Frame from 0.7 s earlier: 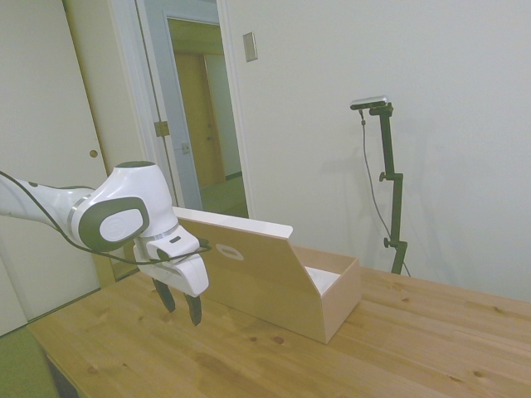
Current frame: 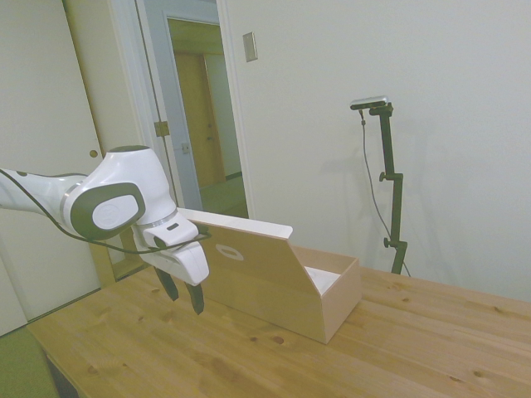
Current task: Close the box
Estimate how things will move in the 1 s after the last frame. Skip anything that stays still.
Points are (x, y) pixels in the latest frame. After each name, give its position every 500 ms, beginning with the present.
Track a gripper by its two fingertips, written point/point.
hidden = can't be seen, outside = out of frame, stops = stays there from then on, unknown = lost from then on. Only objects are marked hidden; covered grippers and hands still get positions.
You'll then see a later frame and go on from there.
robot gripper: (175, 300)/(199, 314) (184, 274)/(208, 287) (213, 253)/(238, 266)

